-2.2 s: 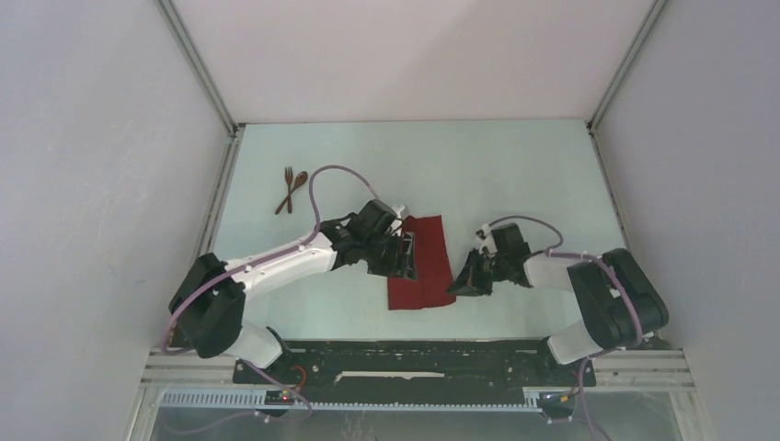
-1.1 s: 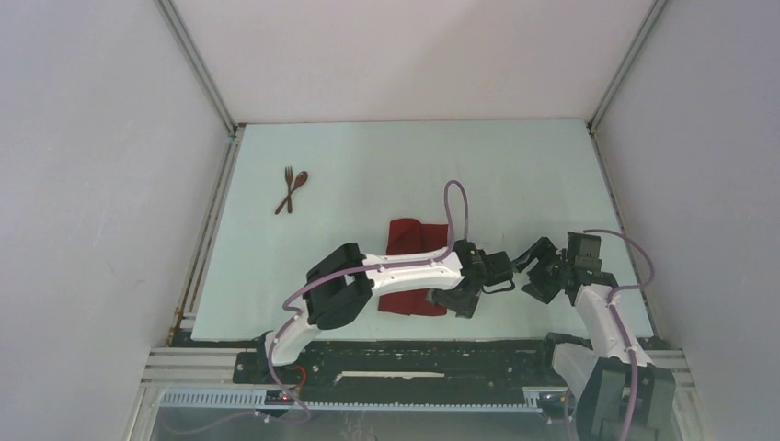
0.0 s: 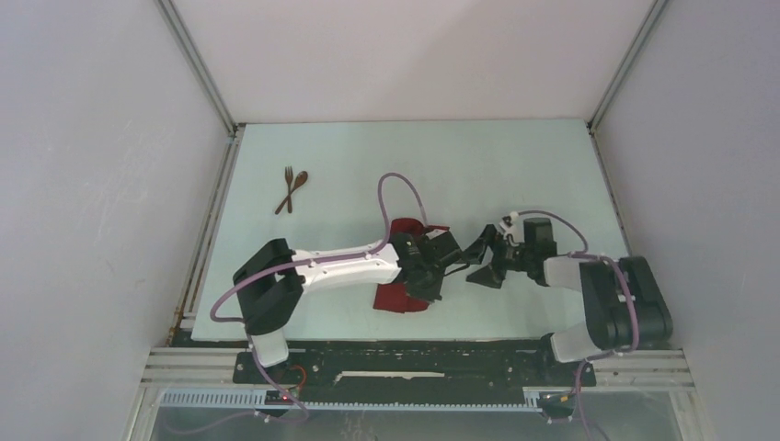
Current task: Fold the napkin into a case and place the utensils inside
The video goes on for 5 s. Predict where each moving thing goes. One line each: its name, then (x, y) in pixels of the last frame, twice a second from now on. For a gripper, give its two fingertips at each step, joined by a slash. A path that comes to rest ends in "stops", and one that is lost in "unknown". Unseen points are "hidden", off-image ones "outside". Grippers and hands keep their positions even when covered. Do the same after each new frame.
dark red napkin: (408, 264) (411, 267) (413, 268) (418, 268) (416, 264) (410, 262) (405, 264) (398, 265) (390, 265) stops
robot's left gripper: (431, 300)/(431, 300) (434, 302)/(434, 302) (437, 301)/(437, 301) (448, 296)/(448, 296) (434, 299)/(434, 299) (417, 300)/(417, 300) (409, 303)/(409, 303) (402, 306)/(402, 306) (388, 307)/(399, 308) (343, 254)/(361, 243) (348, 232)/(364, 219)
robot's right gripper: (454, 259)/(466, 276) (434, 249)/(443, 265) (439, 247)/(443, 256) (446, 240)/(446, 240) (434, 237)/(434, 237) (424, 235)/(424, 235) (409, 237)/(409, 237) (392, 242)/(392, 242) (381, 238)/(381, 238) (375, 239)/(375, 239) (371, 247)/(371, 247)

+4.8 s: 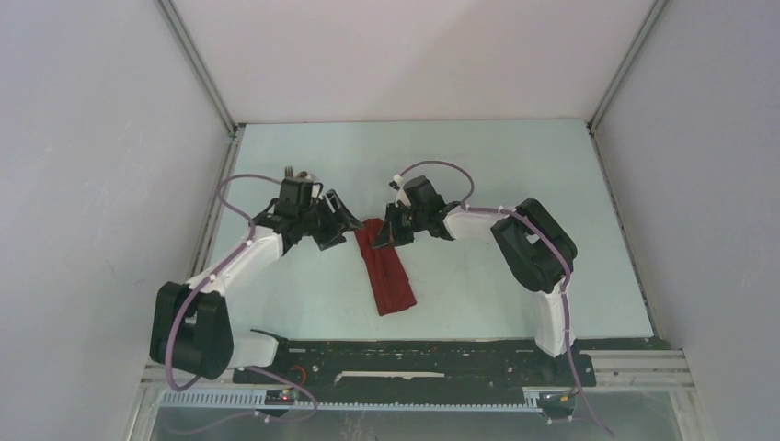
robot's left gripper: (346, 238)/(362, 226) (353, 229)/(367, 219) (363, 226)/(369, 224) (362, 229)/(362, 229) (364, 228)/(364, 228) (363, 229)/(363, 229) (363, 228)/(363, 228) (351, 231)/(363, 223) (351, 241)/(352, 240) (355, 240)/(359, 239) (355, 245)/(359, 245)
robot's right gripper: (374, 246)/(374, 246) (369, 247)/(369, 247) (368, 248)/(368, 248) (369, 247)/(372, 247) (361, 235)/(372, 230) (361, 241)/(370, 236) stops

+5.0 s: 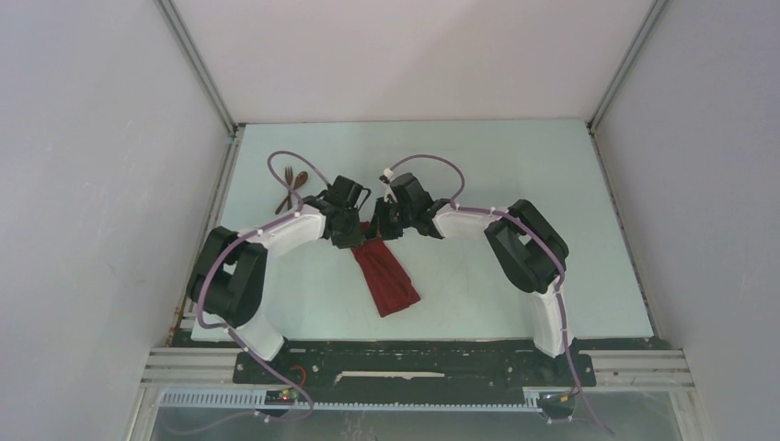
robot's left gripper: (355, 245)/(359, 244) (354, 241)/(359, 241) (356, 241)/(356, 241) (351, 243)/(351, 243) (352, 240)/(352, 240) (351, 243)/(351, 243) (346, 244)/(346, 244) (347, 244)/(347, 244) (347, 241)/(347, 241) (337, 245)/(339, 244) (332, 244)/(336, 243)
robot's right gripper: (365, 238)/(365, 238) (364, 238)/(364, 238) (363, 239)/(363, 239) (360, 245)/(360, 245) (361, 250)/(361, 250) (353, 250)/(353, 250) (352, 252)/(356, 253) (351, 243)/(354, 244) (343, 248)/(343, 248) stops

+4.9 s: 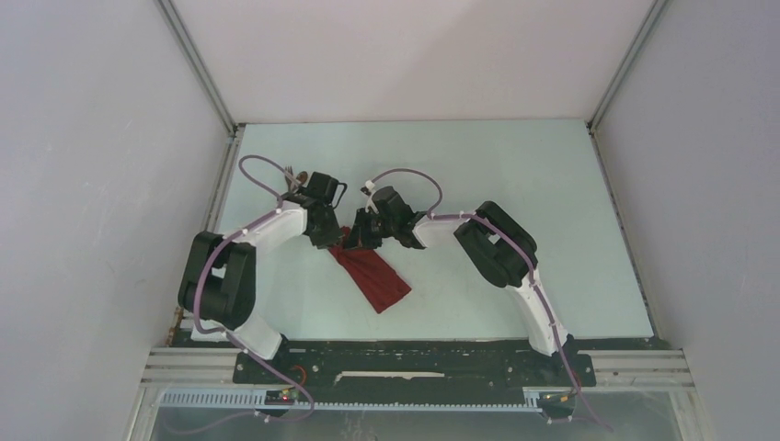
robot's right gripper: (343, 248)/(343, 248) (342, 249)/(342, 249) (339, 252)/(339, 252) (335, 252)/(335, 252) (330, 248)/(331, 249) (327, 247)/(331, 250) (327, 249)/(329, 250) (335, 248)/(341, 250) (328, 236)/(329, 237) (332, 239)/(335, 241) (339, 241)/(339, 242)

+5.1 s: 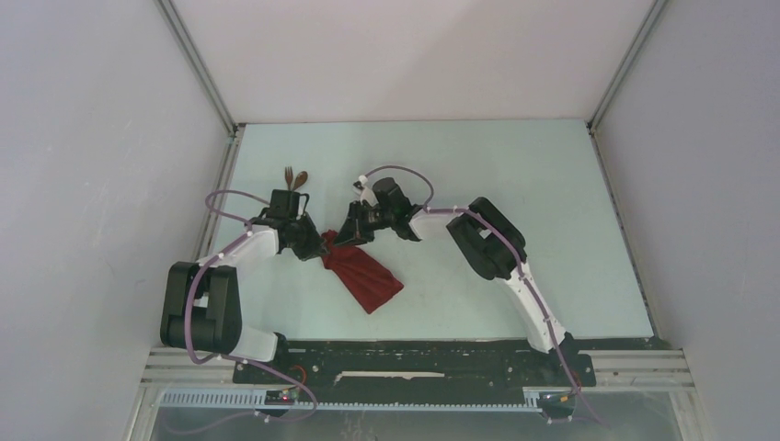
robot's left gripper: (328, 251)/(328, 251) (327, 250)/(327, 250) (323, 252)/(323, 252) (316, 257)/(326, 249) (310, 250)/(314, 245) (307, 260)/(311, 255) (305, 260)/(310, 253) (306, 254)/(313, 246) (313, 254)/(316, 252) (321, 252)/(321, 252) (312, 254)/(322, 249)
robot's right gripper: (333, 244)/(333, 245) (328, 250)/(328, 250) (320, 253)/(321, 253) stops

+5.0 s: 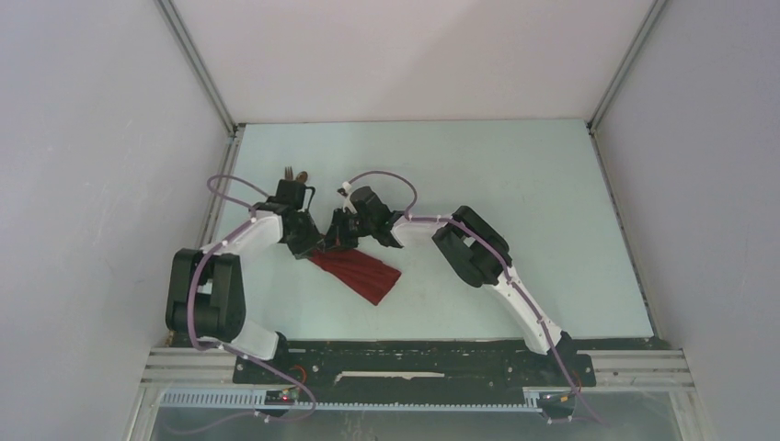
robot's left gripper: (312, 254)/(322, 249) (309, 247)/(311, 245) (316, 248)/(316, 248) (320, 246)/(320, 246) (320, 246)/(320, 246) (320, 246)/(320, 246) (320, 246)/(320, 246) (320, 246)/(320, 246) (316, 248)/(321, 243) (324, 294)/(332, 286) (346, 289)/(349, 286)
robot's right gripper: (319, 251)/(319, 251) (318, 252)/(318, 252) (319, 252)/(319, 252) (327, 259)/(331, 259) (356, 250)/(372, 234) (363, 275)/(371, 256) (364, 279)/(371, 260) (366, 277)/(371, 264) (367, 271)/(367, 271) (367, 274)/(367, 274) (362, 277)/(362, 277)

